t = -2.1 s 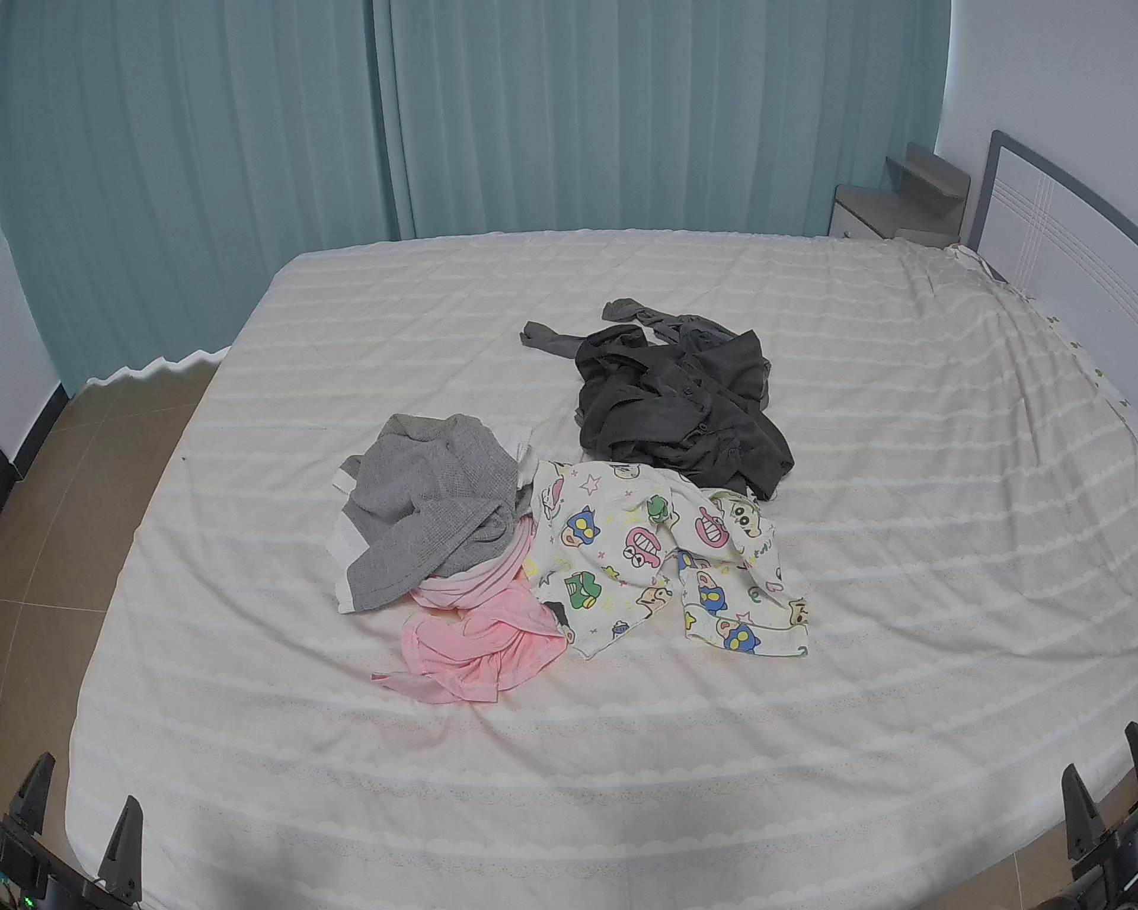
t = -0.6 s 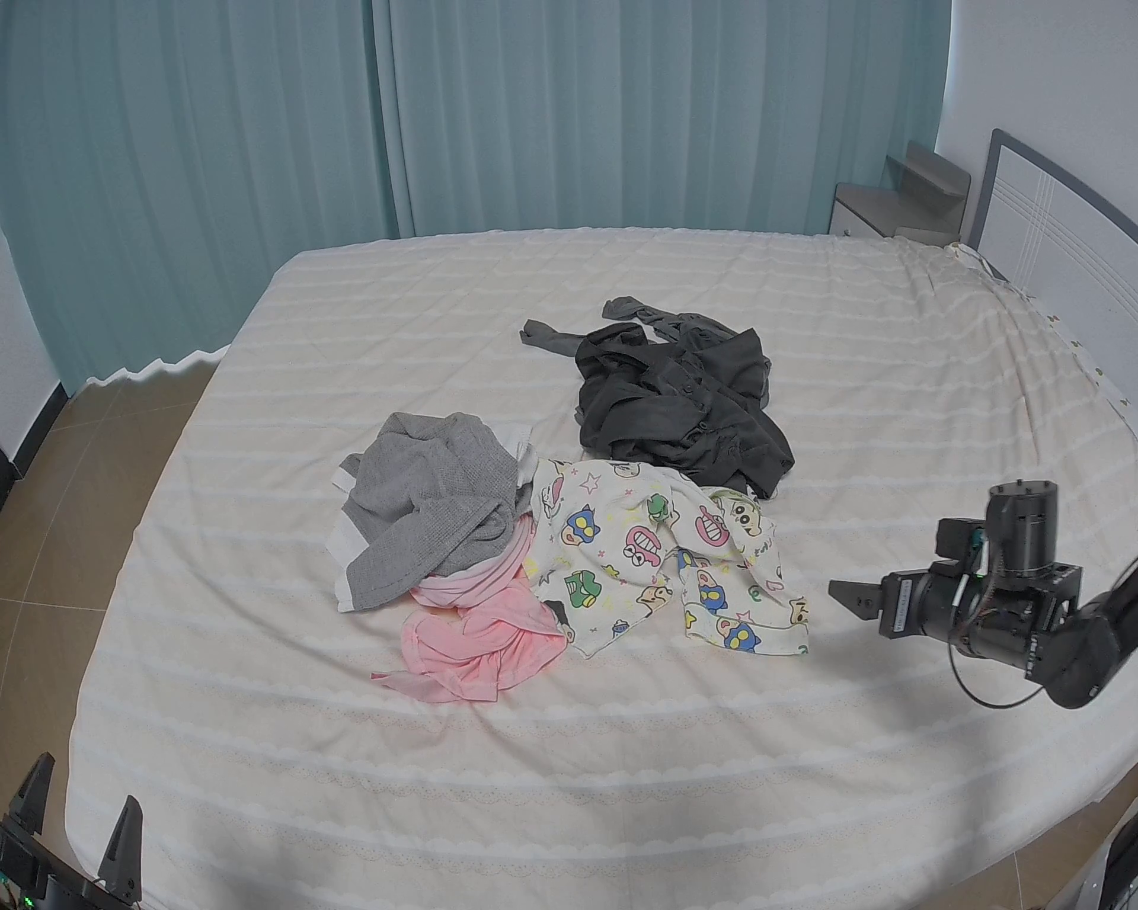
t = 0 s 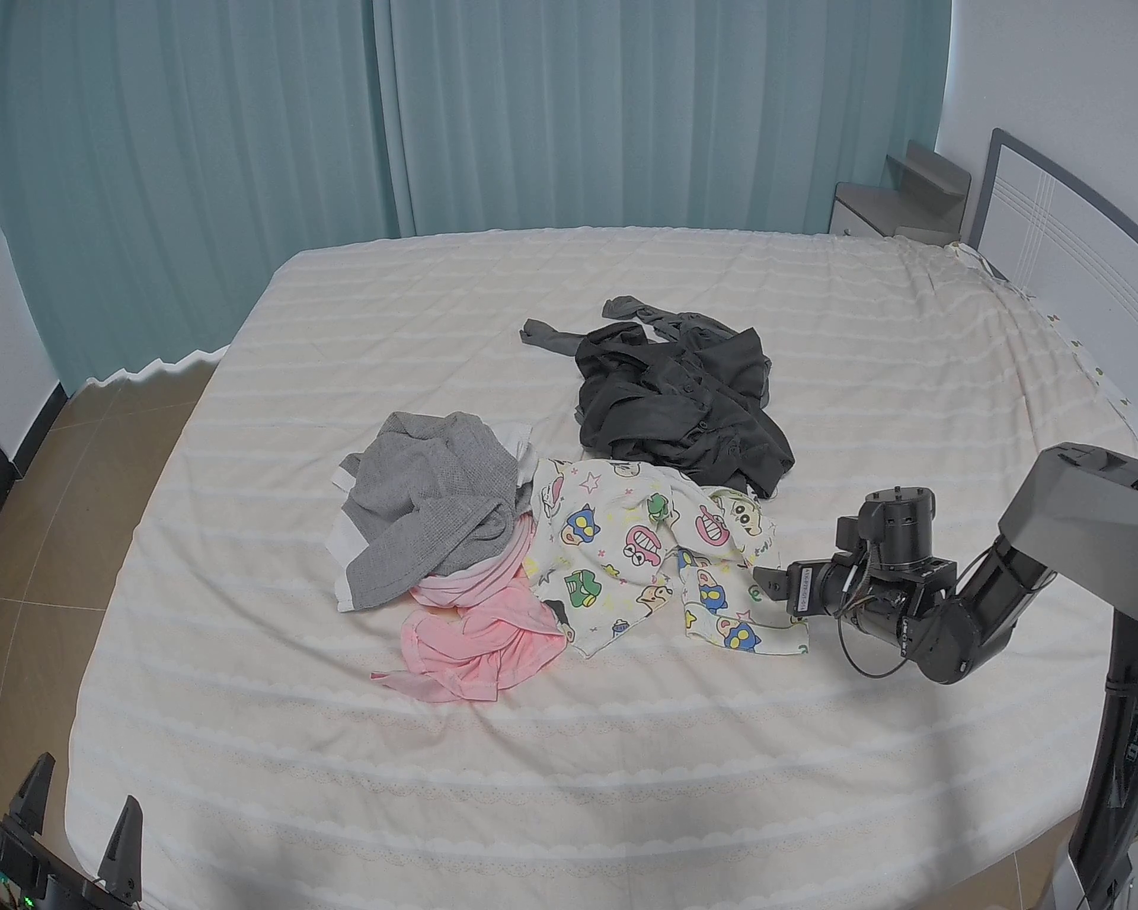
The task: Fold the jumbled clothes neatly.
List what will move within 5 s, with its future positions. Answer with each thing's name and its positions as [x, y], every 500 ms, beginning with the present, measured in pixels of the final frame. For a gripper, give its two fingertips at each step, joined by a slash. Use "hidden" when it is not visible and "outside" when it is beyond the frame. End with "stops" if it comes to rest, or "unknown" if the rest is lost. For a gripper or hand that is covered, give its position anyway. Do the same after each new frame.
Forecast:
white cartoon-print pajama shirt: [658, 555] [658, 555] [659, 553] [663, 550] [670, 536] [677, 521] [692, 495] [712, 461] [714, 434] [723, 422] [738, 416]
robot's left gripper: [50, 762]/[129, 804] [50, 762]/[128, 804] [50, 762]/[128, 804] [50, 762]/[129, 805] [51, 761]/[133, 808] [57, 759]/[145, 819] outside/[47, 741] [280, 686]/[342, 816] [408, 716]/[473, 829] [468, 677]/[545, 768] [537, 722]/[618, 804]
robot's right gripper: [754, 563]/[826, 559] [720, 567]/[791, 557] [748, 547]/[752, 547] [764, 540]/[767, 540] [788, 488]/[791, 488] [787, 420]/[790, 420] [791, 312]/[794, 312] [757, 147]/[760, 150] [747, 89]/[750, 93] [761, 76]/[764, 80] [782, 66]/[784, 71]

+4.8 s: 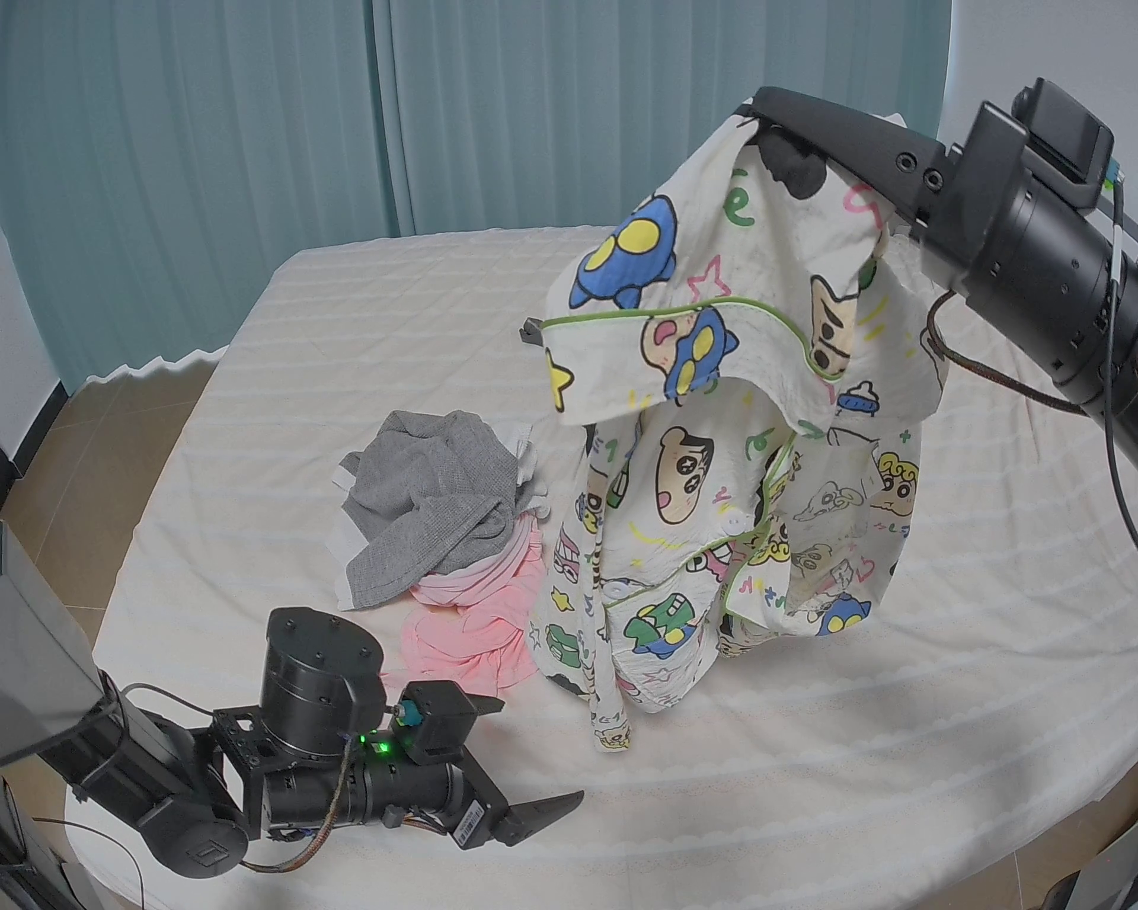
white cartoon-print pajama shirt: [734, 418] [743, 412] [754, 407] [765, 405] [773, 408] [782, 412] [783, 429] [772, 466] [761, 503] [724, 470] [686, 438]
robot's left gripper: [503, 710]/[581, 795] [544, 686]/[633, 758] [547, 639]/[644, 689] [526, 637]/[622, 682] [508, 595]/[608, 634] [558, 594]/[658, 626] [602, 606]/[607, 607] [524, 532]/[529, 533] [432, 427]/[437, 428] [394, 386]/[399, 385] [259, 288]/[264, 286]
robot's right gripper: [775, 71]/[778, 76] [786, 62]/[789, 67] [798, 53]/[800, 58] [833, 41]/[835, 46] [846, 68]/[847, 73] [841, 70]/[842, 75] [868, 111]/[869, 115] [953, 189]/[954, 193] [1005, 237]/[1006, 240] [1029, 262]/[1030, 265] [1074, 155]/[1075, 158]

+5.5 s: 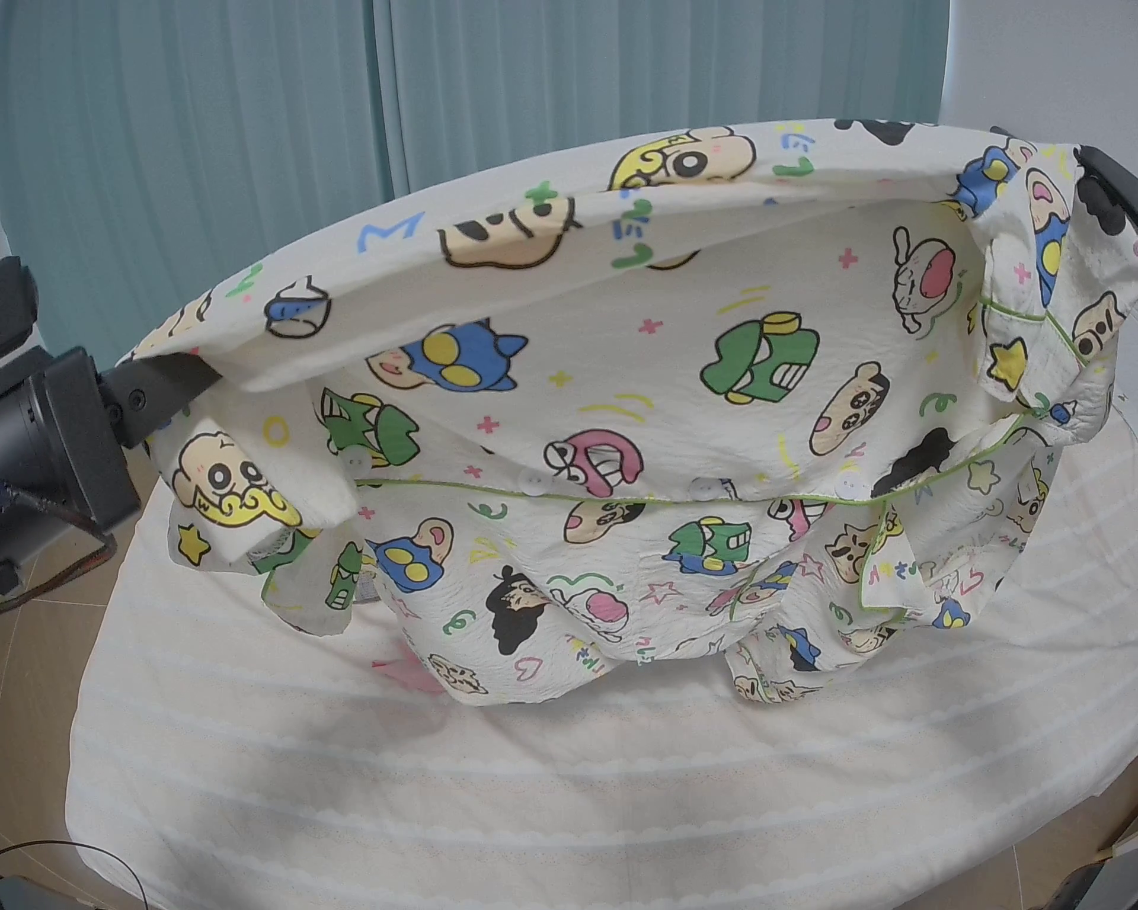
white cartoon-print pajama shirt: [649, 405] [649, 407] [648, 418] [647, 428] [645, 439] [640, 428] [639, 431] [640, 431] [640, 430] [644, 439] [650, 451]
robot's left gripper: [226, 330]/[230, 329] [217, 340]/[220, 339] [220, 359]/[224, 358] [223, 363]/[227, 363] [225, 376]/[229, 376] [227, 378]/[231, 378] [228, 381]/[232, 382] [231, 390]/[235, 391] [233, 401]/[237, 401] [231, 415]/[235, 416] [226, 440]/[230, 441]
robot's right gripper: [1092, 141]/[1092, 145] [1096, 141]/[1096, 146] [1095, 154]/[1094, 158] [1094, 154]/[1093, 158] [1083, 154]/[1083, 158] [1067, 144]/[1066, 148] [1056, 149]/[1056, 153] [1051, 140]/[1051, 144] [1050, 140]/[1050, 144] [1055, 144]/[1055, 148] [1070, 155]/[1070, 159]

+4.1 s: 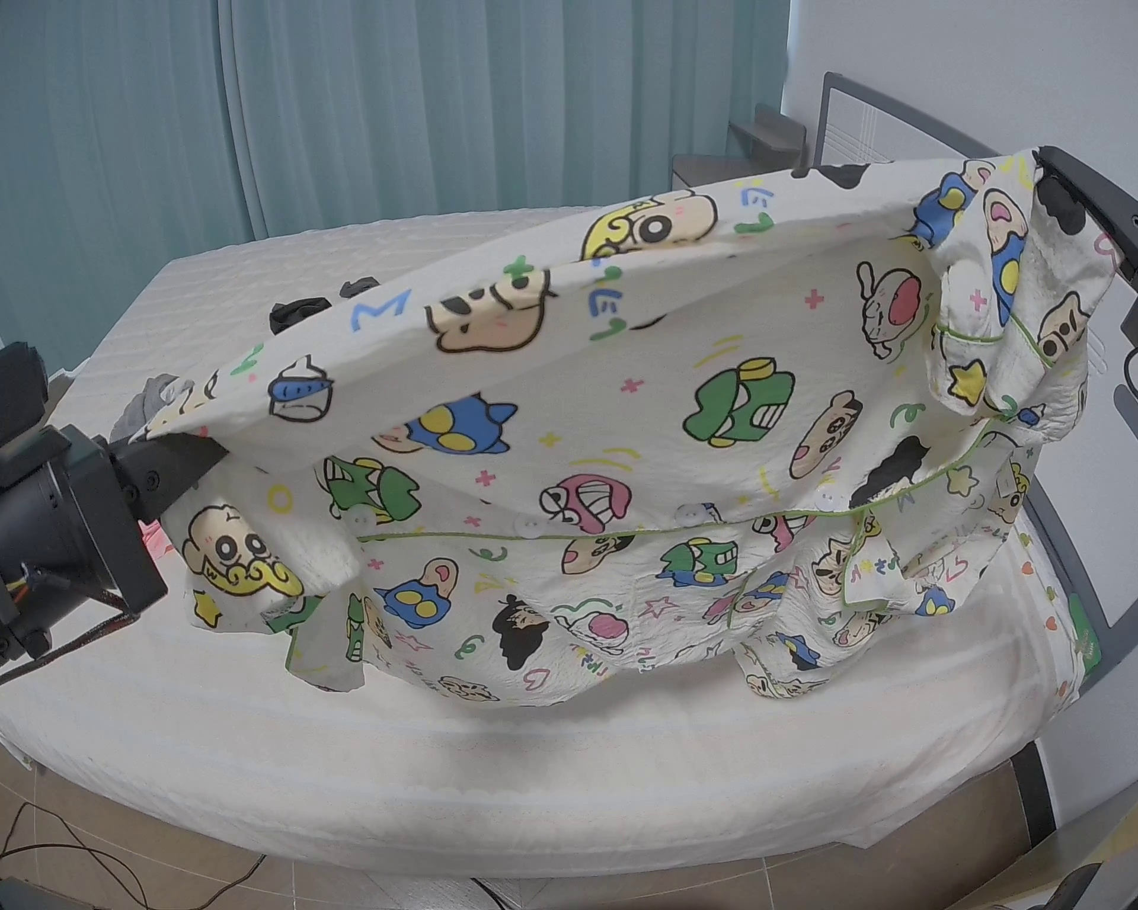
white cartoon-print pajama shirt: [640, 430] [645, 442] [651, 453] [669, 510] [686, 567] [699, 618] [691, 642] [674, 668] [656, 677] stops
robot's left gripper: [233, 406]/[236, 406] [231, 418]/[235, 419] [224, 449]/[228, 450] [262, 555]/[266, 556] [340, 577]/[345, 578] [403, 552]/[408, 552] [452, 554]/[457, 554] [478, 584]/[482, 583] [479, 572]/[483, 571] [457, 563]/[497, 547] [412, 533]/[478, 498]
robot's right gripper: [1050, 141]/[1050, 145] [1059, 143]/[1059, 147] [1074, 162]/[1074, 166] [1042, 239]/[1042, 243] [989, 338]/[990, 340] [956, 333]/[958, 335] [921, 348]/[923, 350] [883, 402]/[885, 404] [851, 436]/[853, 437] [820, 438]/[843, 459] [836, 401]/[853, 459]

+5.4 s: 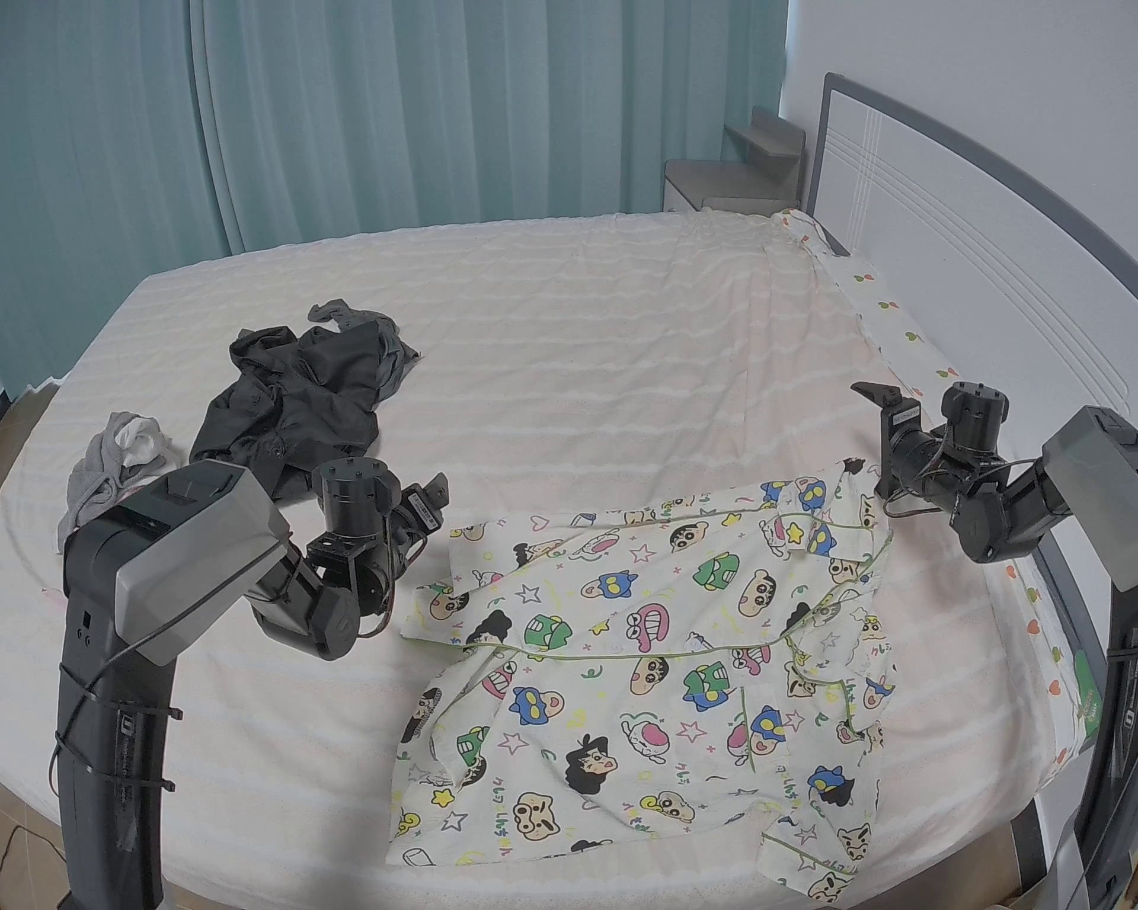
robot's left gripper: [369, 513]/[430, 474] [356, 535]/[415, 495] [363, 617]/[415, 572] [362, 616]/[402, 574] [367, 664]/[404, 615] [368, 673]/[406, 626] stops
robot's right gripper: [858, 384]/[859, 456] [868, 393]/[872, 471] [870, 450]/[895, 522] [802, 446]/[837, 515] [770, 510]/[802, 577] [769, 526]/[805, 587] [773, 505]/[807, 566] [757, 513]/[790, 577] [772, 524]/[788, 555] [782, 500]/[784, 503] [779, 425]/[781, 427]

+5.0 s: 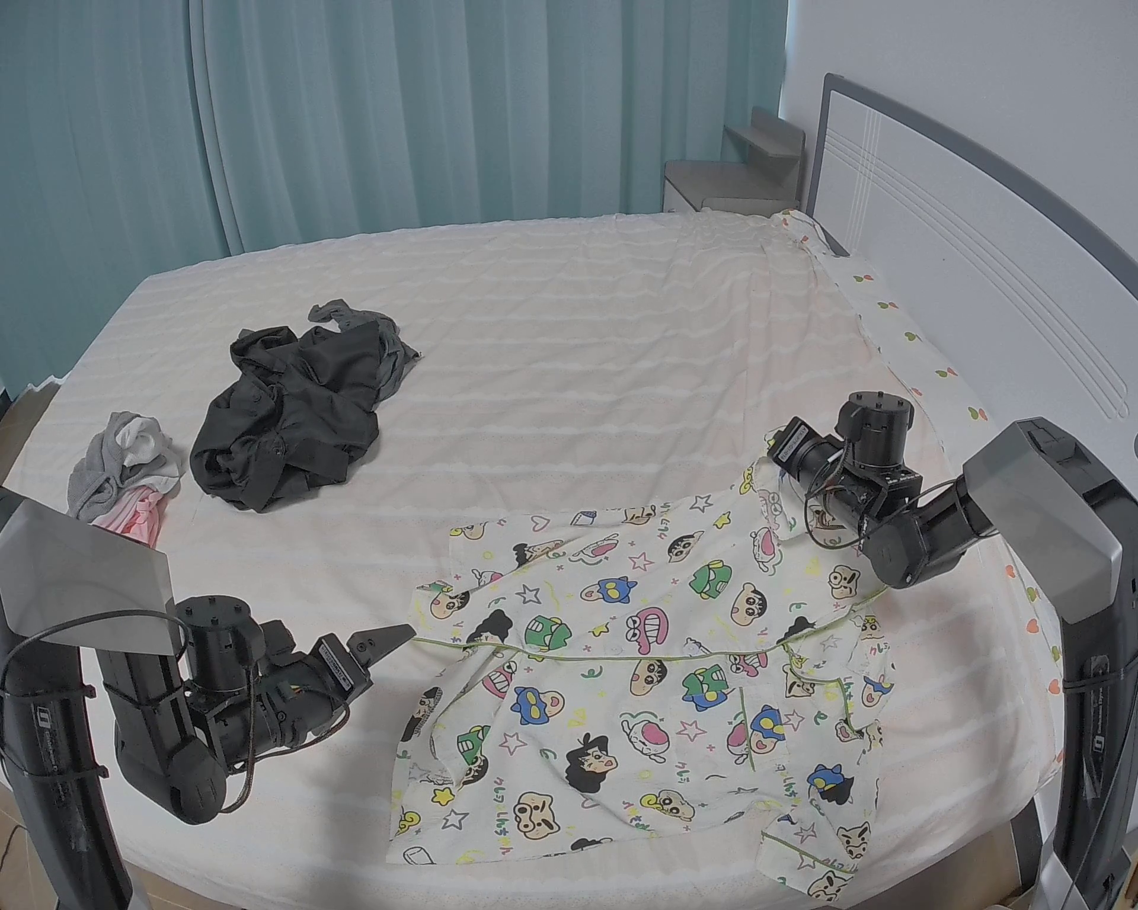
robot's left gripper: [367, 676]/[406, 628] [367, 677]/[405, 629] [366, 676]/[405, 628] [366, 676]/[405, 628] [367, 675]/[406, 627] [364, 674]/[404, 626] [364, 676]/[404, 628] [365, 679]/[404, 631] [365, 679]/[405, 631] [368, 675]/[410, 629] [387, 622]/[440, 576]
robot's right gripper: [779, 425]/[781, 427] [791, 384]/[836, 429] [787, 423]/[828, 480] [773, 482]/[805, 548] [761, 486]/[792, 549] [785, 507]/[787, 510] [825, 402]/[826, 405] [843, 394]/[844, 397] [851, 359]/[871, 419] [863, 407]/[889, 471] [925, 388]/[950, 468]

